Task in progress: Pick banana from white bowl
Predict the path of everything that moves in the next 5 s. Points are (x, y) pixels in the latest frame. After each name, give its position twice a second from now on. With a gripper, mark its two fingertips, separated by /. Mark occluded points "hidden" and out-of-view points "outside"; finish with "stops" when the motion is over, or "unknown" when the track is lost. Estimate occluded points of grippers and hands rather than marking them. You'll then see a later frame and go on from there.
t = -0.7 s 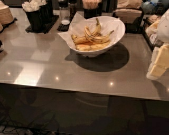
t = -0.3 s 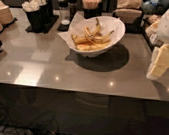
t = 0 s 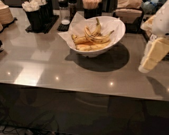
white robot gripper with yellow padded fingers: (143, 71)/(142, 27) (120, 51)/(122, 16) (111, 42)/(115, 12) (102, 39)/(109, 13) (95, 38)/(102, 14) (95, 37)/(102, 15) (93, 37)/(101, 18) (91, 37)/(100, 21) (91, 39)/(99, 25) (91, 41)/(98, 28) (90, 42)/(96, 31)

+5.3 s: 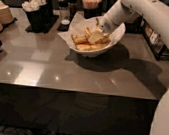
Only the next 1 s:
spotted yellow banana: (97, 38) (98, 32) (101, 23)
white robot gripper with yellow padded fingers: (90, 43)/(95, 32) (93, 37)/(97, 27) (98, 29)/(101, 19)

